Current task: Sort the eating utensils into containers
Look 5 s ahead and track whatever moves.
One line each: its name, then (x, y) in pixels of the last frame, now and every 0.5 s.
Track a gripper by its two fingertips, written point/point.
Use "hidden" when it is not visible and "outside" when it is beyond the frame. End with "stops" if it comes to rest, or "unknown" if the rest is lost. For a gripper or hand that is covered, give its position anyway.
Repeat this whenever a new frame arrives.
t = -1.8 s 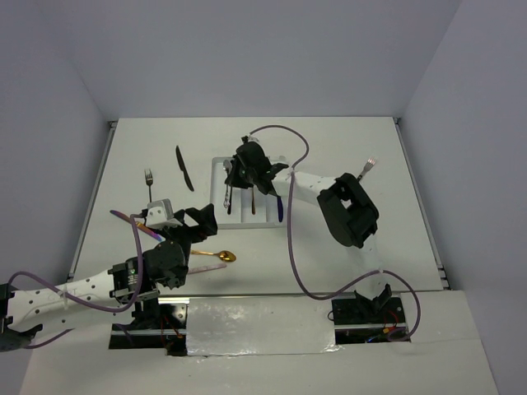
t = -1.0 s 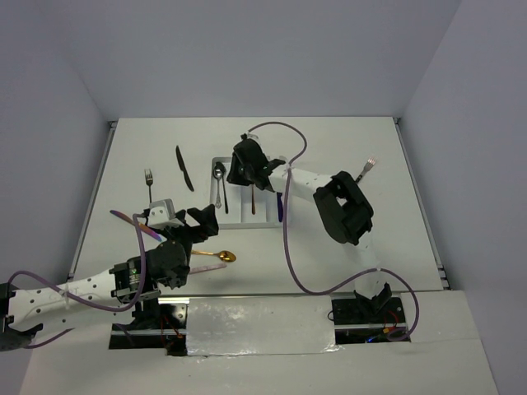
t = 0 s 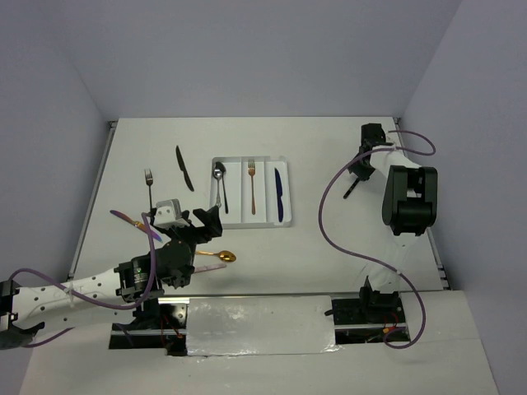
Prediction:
silver fork with dark handle: (359, 179) (359, 179) (359, 179) (321, 163) (270, 164) (251, 174) (254, 179) (257, 184) (259, 187) stops
robot's left gripper: (188, 210)/(216, 205) (189, 210)/(216, 206) (189, 210)/(216, 206) (189, 210)/(215, 205) (189, 210)/(217, 206) (190, 210)/(218, 206) (191, 211)/(218, 206) (191, 211)/(218, 206) (192, 211)/(221, 207) (179, 179)/(204, 166) (179, 173)/(193, 163)
robot's right gripper: (352, 172)/(358, 177) (356, 172)/(362, 177) (358, 177)/(363, 181) (347, 174)/(347, 174) (257, 158)/(258, 158) (251, 177)/(252, 177) (253, 179)/(254, 179) (254, 181)/(259, 181) (264, 187)/(269, 187) (308, 195)/(321, 194) (318, 204)/(337, 205)

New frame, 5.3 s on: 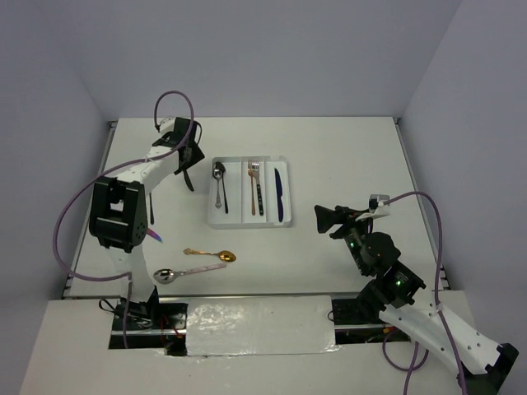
black knife: (184, 168) (184, 168) (183, 168) (183, 169) (181, 171) (179, 175) (200, 160) (237, 163) (273, 174) (278, 186) (275, 191)
robot's left gripper: (180, 168)/(195, 159) (175, 177)/(189, 169) (175, 178)/(188, 171) (181, 174)/(183, 173) (180, 175)/(182, 174) (179, 179)/(182, 178) (195, 158)/(198, 157) (257, 167)/(260, 166) (275, 184)/(278, 184) (276, 189)/(279, 189) (274, 194)/(277, 193)

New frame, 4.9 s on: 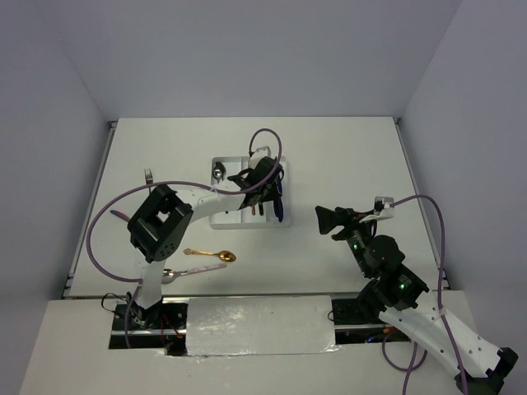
slim black fork: (150, 195) (150, 195) (150, 195) (150, 195) (150, 195) (150, 195) (151, 195) (159, 189) (220, 135) (254, 172) (254, 180)
robot's left gripper: (275, 193)/(277, 192) (271, 197)/(277, 196) (263, 178)/(275, 176) (151, 182)/(161, 174) (146, 191)/(157, 185) (141, 191)/(152, 188) (147, 189)/(155, 187) (152, 187)/(152, 187) (225, 124)/(225, 124) (256, 165)/(256, 165) (259, 173)/(259, 173)

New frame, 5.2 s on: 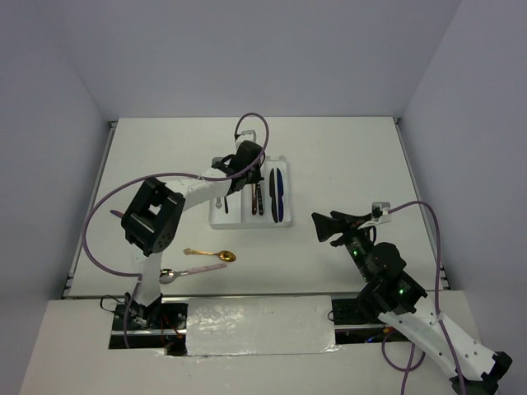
iridescent knife: (137, 225) (137, 225) (137, 225) (137, 225) (137, 225) (137, 225) (137, 225) (137, 225) (139, 221) (143, 209) (141, 204)
robot's left gripper: (257, 174)/(257, 174) (247, 172)/(254, 171) (176, 182)/(182, 175) (137, 225)/(141, 216) (136, 232)/(140, 223) (157, 226)/(162, 215) (134, 222)/(137, 213) (137, 235)/(139, 230) (139, 237)/(141, 234) (148, 211)/(150, 209) (158, 183)/(164, 179)

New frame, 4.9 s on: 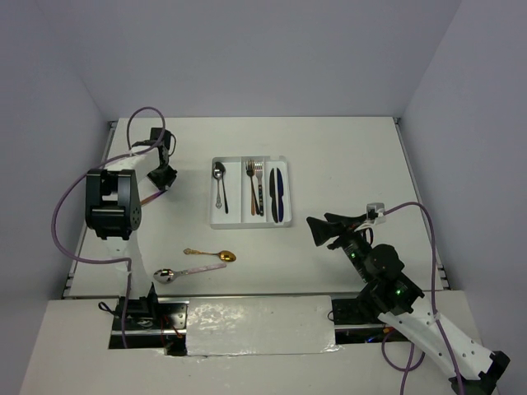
iridescent knife: (141, 203) (140, 204) (140, 205) (140, 205) (140, 205) (140, 205) (139, 204) (143, 199) (158, 186) (177, 160) (195, 134)
robot's left gripper: (163, 189)/(167, 186) (124, 176)/(131, 174) (130, 178)/(135, 181) (125, 196)/(129, 200) (123, 196)/(132, 205) (131, 204)/(138, 213) (132, 207)/(134, 209) (137, 203)/(138, 205) (153, 190)/(154, 191) (157, 161)/(159, 162) (190, 140)/(192, 140)
robot's right gripper: (308, 217)/(325, 213) (309, 216)/(326, 213) (306, 216)/(322, 212) (303, 217)/(320, 212) stops

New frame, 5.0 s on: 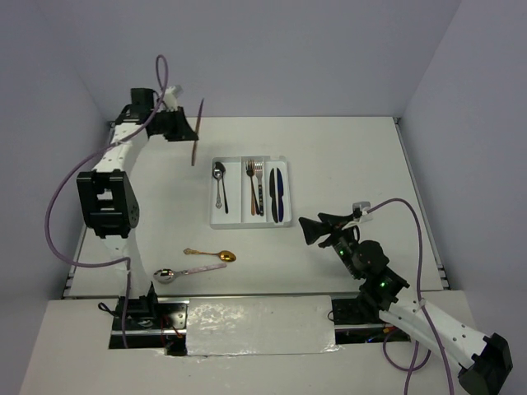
iridescent knife: (197, 132) (263, 150) (277, 170) (276, 185) (276, 188) stops
robot's left gripper: (197, 138)/(199, 138) (263, 155)/(265, 154) (276, 173)/(278, 172) (275, 190)/(277, 189) (277, 190)/(281, 189) (274, 192)/(285, 190) (238, 162)/(246, 157) (186, 250)/(197, 232) (179, 275)/(189, 258) (183, 280)/(192, 266) (187, 275)/(189, 272)

